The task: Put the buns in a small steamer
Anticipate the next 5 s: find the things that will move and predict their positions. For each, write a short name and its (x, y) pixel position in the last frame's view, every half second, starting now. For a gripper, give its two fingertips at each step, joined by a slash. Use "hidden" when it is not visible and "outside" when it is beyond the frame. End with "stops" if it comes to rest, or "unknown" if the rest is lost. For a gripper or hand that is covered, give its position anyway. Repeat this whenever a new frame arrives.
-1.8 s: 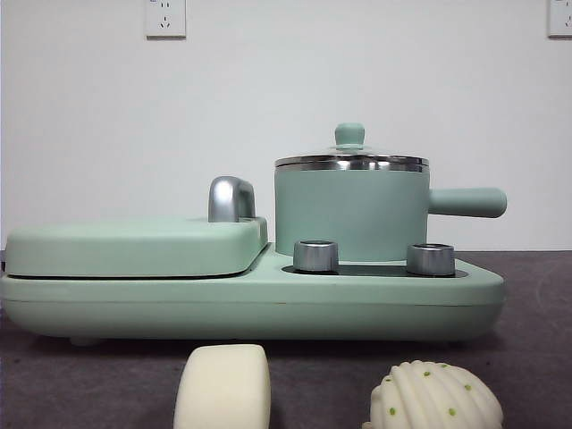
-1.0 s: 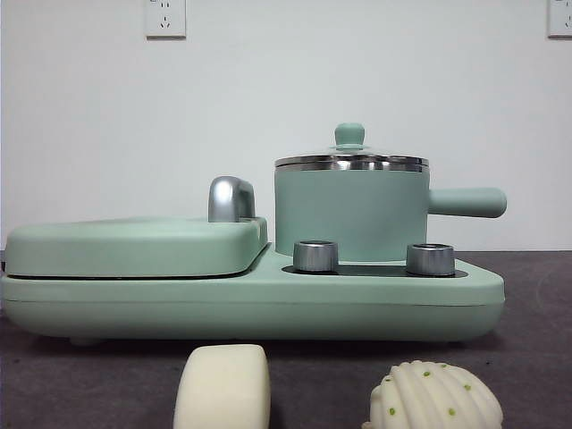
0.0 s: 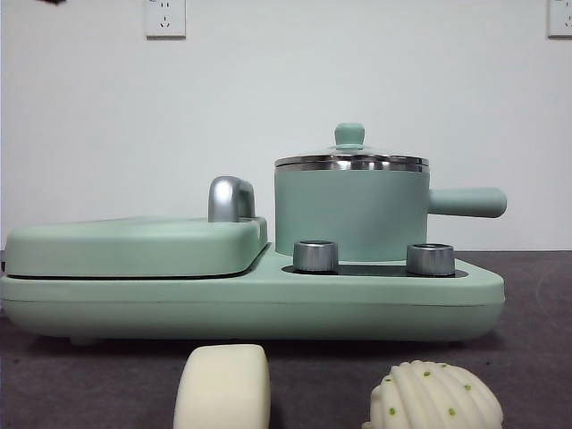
glass pot lid with green knob: (351, 149) (351, 149) (351, 149) (351, 149) (351, 149) (351, 149) (351, 149) (348, 121) (273, 101) (193, 95) hidden
left gripper: (61, 2)/(89, 0) (112, 53)/(149, 0) (198, 65)/(244, 0) (258, 93)/(312, 46) (307, 113)/(368, 84) (322, 135)/(374, 118) (335, 143)/(368, 138) (332, 109)/(361, 104) (260, 87)/(287, 84) (184, 81)/(209, 80) (140, 87)/(165, 86)
right gripper: outside outside outside outside outside outside outside outside outside (224, 103)/(365, 160) (134, 353)/(299, 349)

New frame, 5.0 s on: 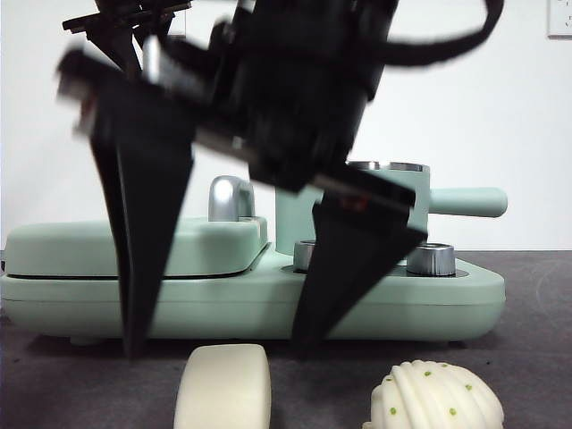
smooth rectangular white bun: (223, 391) (237, 254) (281, 149) (341, 120) hidden hidden hidden hidden hidden hidden hidden
ridged bun with green specks: (434, 400) (434, 400) (434, 400) (434, 400) (434, 400) (434, 400) (434, 400) (434, 400) (434, 400) (432, 401) (375, 207)
right gripper: (132, 357)/(299, 354) (180, 245)/(288, 240) (253, 155)/(311, 153) (321, 150)/(355, 154) (306, 178)/(353, 185) (307, 103)/(384, 114) (424, 11)/(482, 18) (504, 117)/(547, 117) (386, 336)/(495, 325) (400, 416)/(475, 391) (355, 203)/(408, 196)

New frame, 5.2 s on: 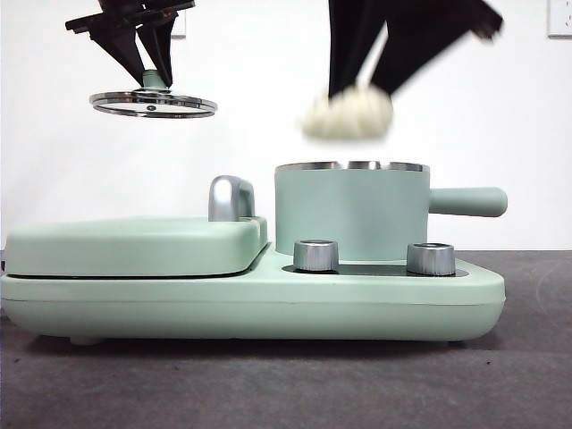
glass pot lid with green knob: (154, 99) (154, 99) (154, 99) (154, 99) (155, 100) (172, 98) (254, 86) (334, 83) (345, 118) (346, 134) (350, 145)
ridged bun with green specks: (348, 114) (367, 147) hidden hidden hidden hidden hidden hidden hidden hidden hidden
left gripper: (145, 86)/(170, 86) (146, 86)/(171, 86) (146, 86)/(171, 86) (145, 86)/(170, 86) (146, 86)/(171, 86) (163, 85)/(188, 84) (241, 70)/(268, 69) (316, 65)/(348, 61) (329, 102)/(360, 98) (331, 120)/(362, 117) (336, 138)/(365, 135)
right gripper: (333, 98)/(377, 100) (358, 139)/(383, 139) (367, 185)/(391, 186) (349, 166)/(398, 173) (378, 93)/(433, 102) (447, 0)/(513, 10) outside outside outside outside outside

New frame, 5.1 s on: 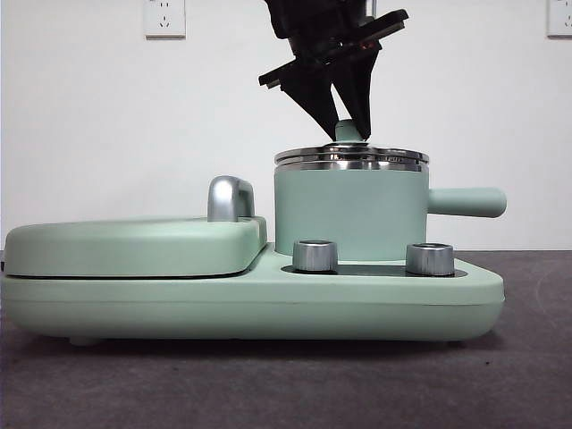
left gripper: (337, 141)/(366, 139) (337, 145)/(368, 142) (314, 151)/(391, 129) outside (139, 1)/(192, 0) outside outside outside outside outside outside

